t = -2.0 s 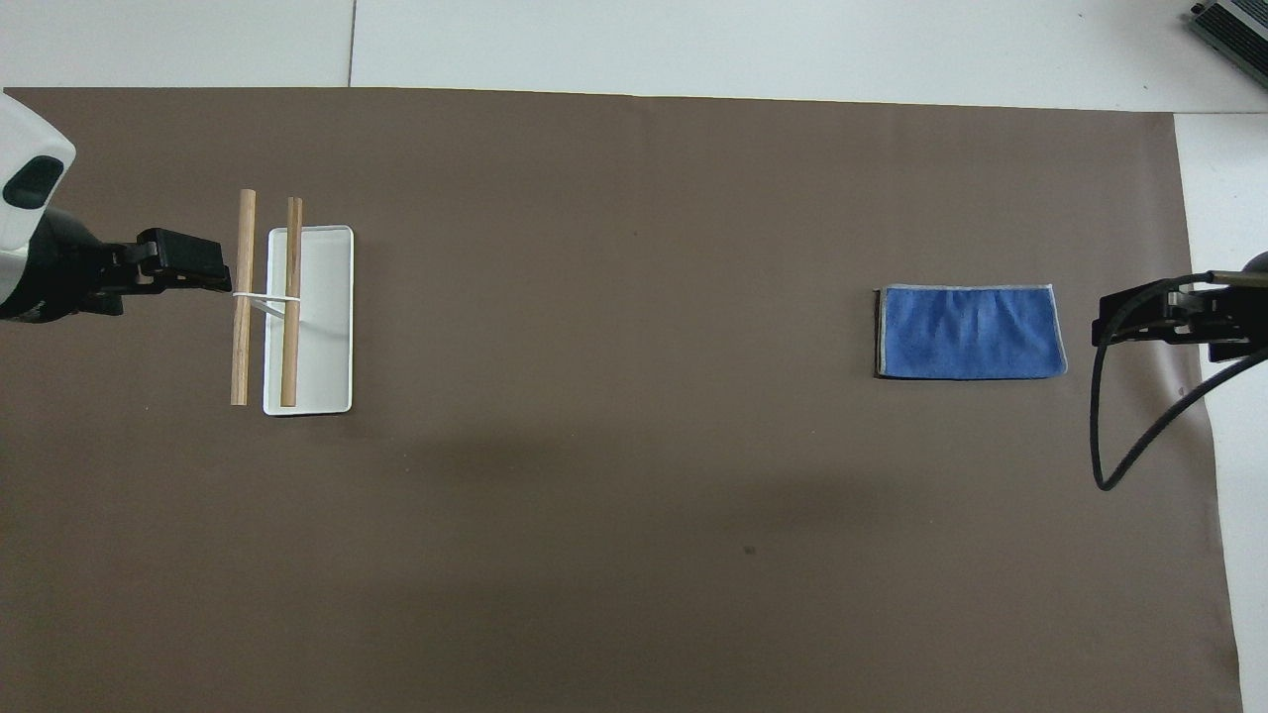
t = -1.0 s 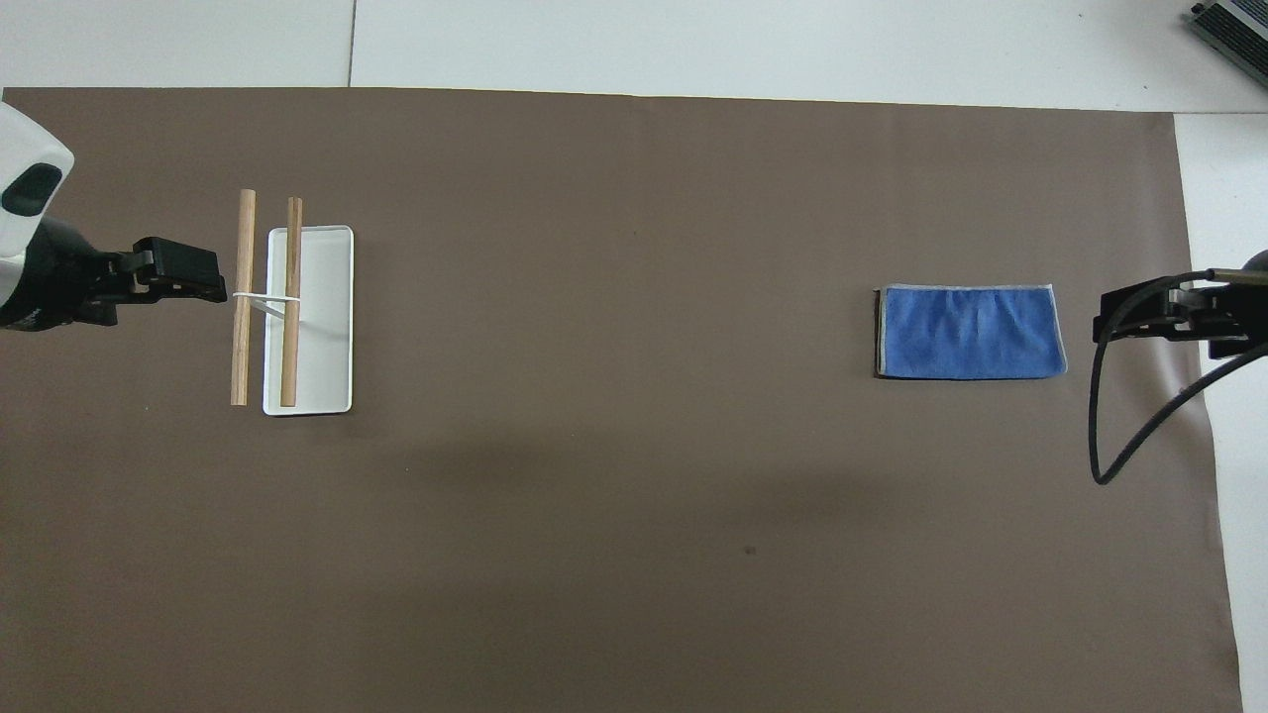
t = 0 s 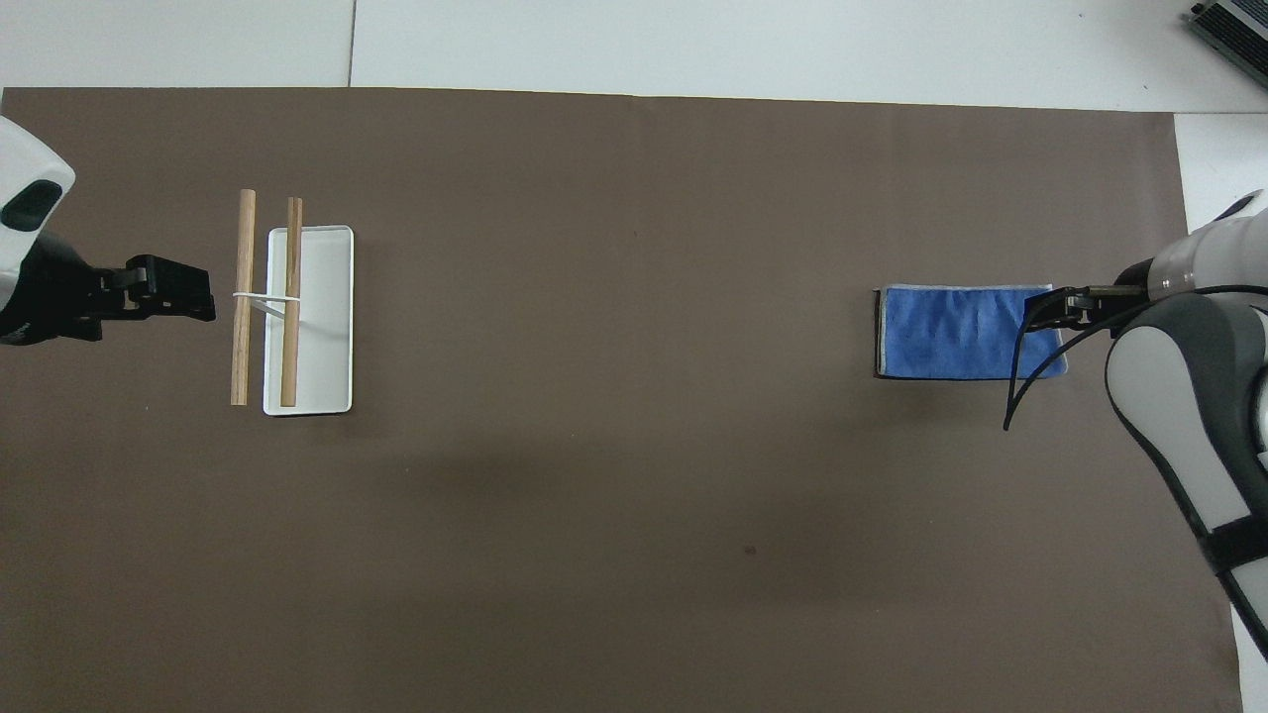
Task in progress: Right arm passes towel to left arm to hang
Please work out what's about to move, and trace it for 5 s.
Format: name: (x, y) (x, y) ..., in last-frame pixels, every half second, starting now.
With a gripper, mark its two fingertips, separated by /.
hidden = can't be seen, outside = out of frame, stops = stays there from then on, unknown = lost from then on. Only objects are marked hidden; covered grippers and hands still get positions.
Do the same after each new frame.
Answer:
blue towel: (971, 333) (971, 333) (971, 333) (971, 333) (975, 330) (981, 326) (992, 292) (945, 263) (848, 269) (774, 293) (696, 318)
robot's left gripper: (204, 307)/(97, 326) (206, 309)/(99, 328) (209, 311)/(103, 330) (223, 321)/(119, 338) (231, 316)/(130, 333) (233, 317)/(131, 334) (240, 315)/(142, 334) (253, 280)/(169, 320) (293, 213)/(249, 288) (392, 193)/(382, 290) (484, 241)/(495, 337)
robot's right gripper: (1113, 326)/(1031, 321) (1082, 314)/(1008, 310) (1042, 331)/(975, 328) (1036, 330)/(970, 333) (1023, 329)/(978, 331) (1005, 328)/(994, 328) (1028, 292)/(1016, 293) (976, 265)/(964, 265) (876, 266)/(865, 264) (798, 296)/(790, 291) (711, 306)/(705, 297)

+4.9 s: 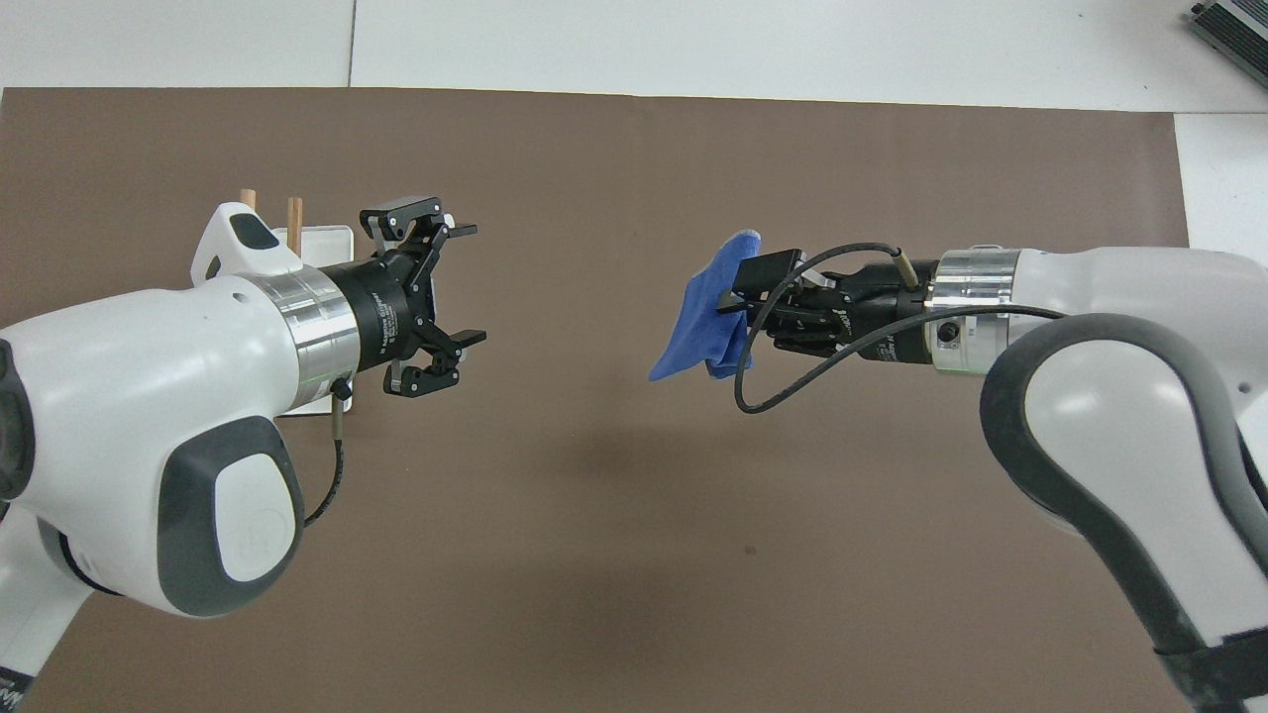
blue towel: (711, 313) (653, 331) (636, 340) (613, 350) (628, 333) (632, 331) (609, 350) stops
robot's left gripper: (465, 229)/(475, 326) (538, 272)/(554, 369) (569, 295)/(587, 391) (568, 307)/(588, 402) (468, 303)/(491, 393) (479, 327)/(500, 417) (519, 355)/(548, 443) (512, 359)/(554, 438) (504, 351)/(553, 425) (493, 309)/(551, 381) (476, 282)/(530, 360)
robot's right gripper: (722, 308)/(715, 300) (660, 323)/(654, 312) (635, 329)/(629, 316) (616, 338)/(609, 325) (646, 313)/(641, 300) (640, 318)/(635, 305) (608, 345)/(603, 332) stops

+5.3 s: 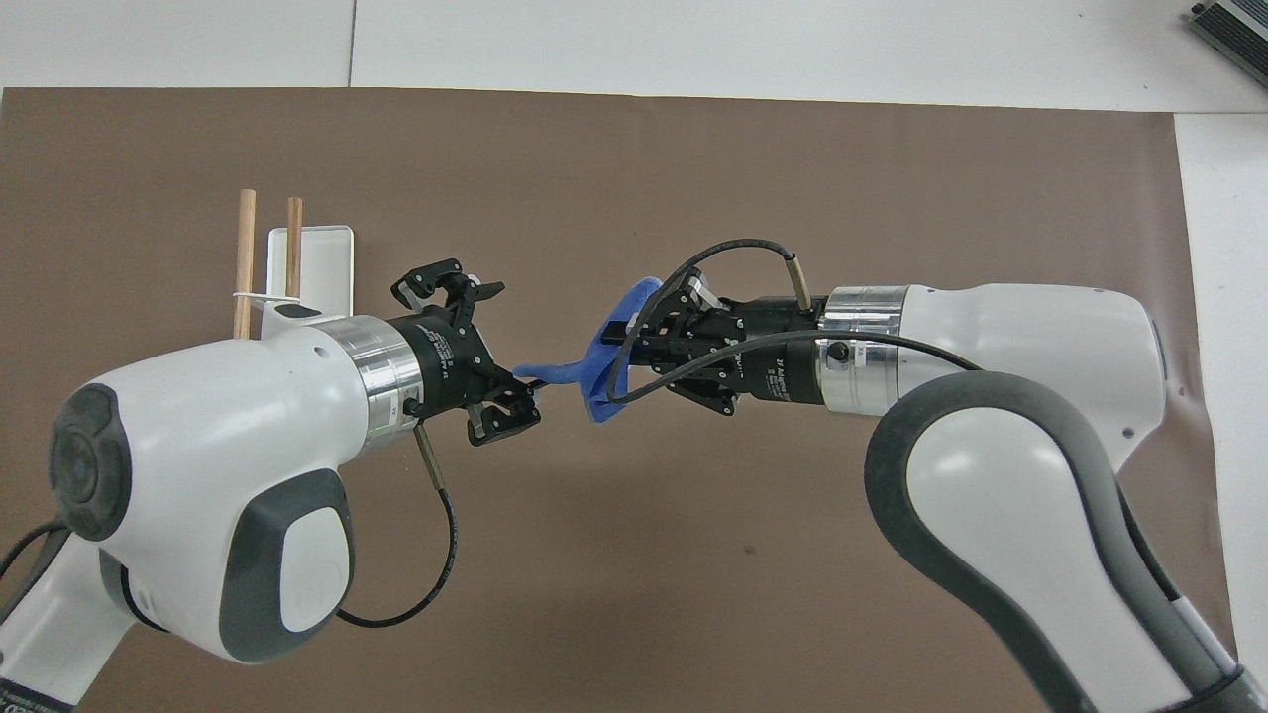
blue towel: (604, 356) (604, 356) (603, 355) (604, 358) (590, 371) (542, 344) (480, 315) (425, 280) (404, 273) (364, 294) (335, 312)
robot's left gripper: (497, 290)/(542, 375) (534, 311)/(566, 386) (549, 338)/(554, 354) (552, 350)/(553, 352) (563, 355)/(563, 357) (519, 327)/(518, 329) (445, 287)/(443, 288) (413, 230)/(412, 231) (388, 223)/(387, 224) (350, 255)/(349, 256) (314, 276)/(313, 278)
robot's right gripper: (615, 350)/(606, 333) (615, 349)/(606, 333) (616, 350)/(607, 334) (626, 358)/(608, 328) (697, 370)/(650, 305) (909, 394)/(837, 349) (1027, 390)/(938, 363) (1076, 377)/(979, 353) (1146, 354)/(1037, 335) (1179, 333)/(1065, 312) (1201, 324)/(1087, 300)

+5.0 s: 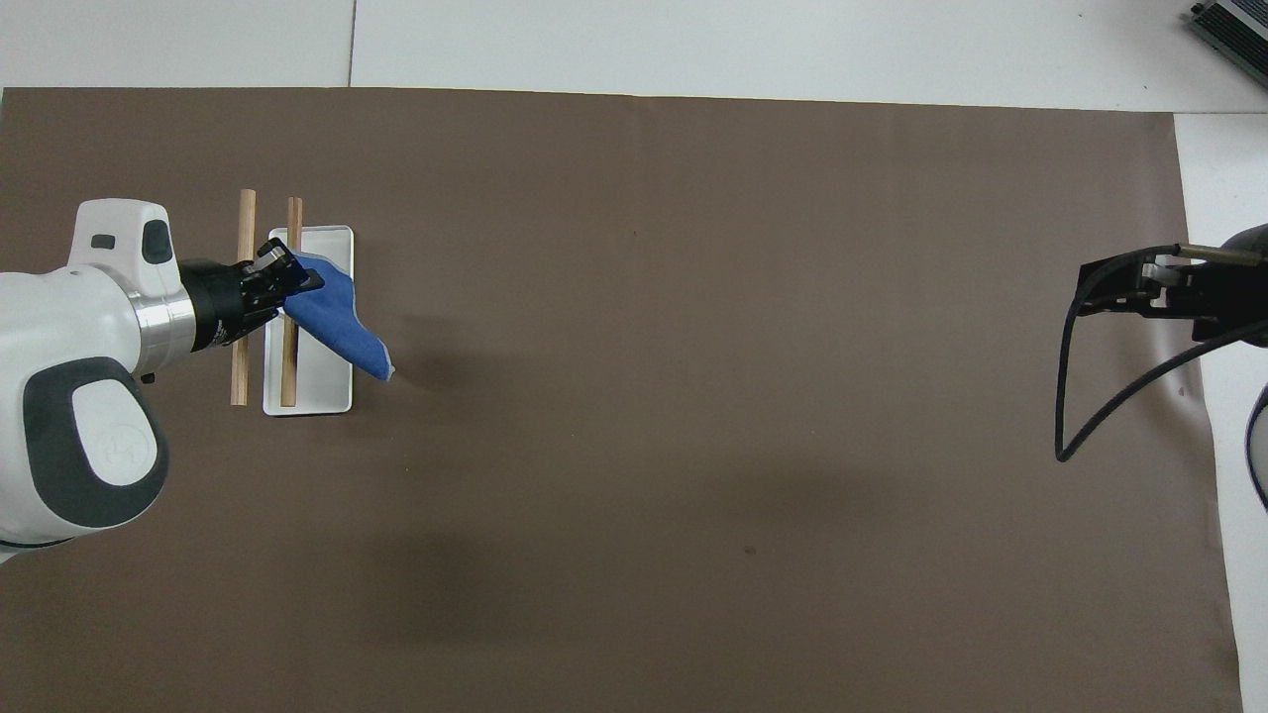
blue towel: (333, 313) (298, 281) (267, 264) (246, 257) (233, 257) (248, 261) (271, 265) stops
robot's left gripper: (312, 276)/(311, 277) (232, 249)/(231, 250) (174, 229)/(174, 230) (156, 209)/(155, 210) (146, 210)/(145, 211) (157, 250)/(156, 252) (209, 269)/(208, 270) (214, 272)/(206, 283) (199, 298)/(168, 319) (74, 306)/(25, 318) (11, 315)/outside
robot's right gripper: (1202, 324)/(1087, 301) (1195, 331)/(1083, 311) (1170, 350)/(1063, 335) (1189, 354)/(1079, 342) stops

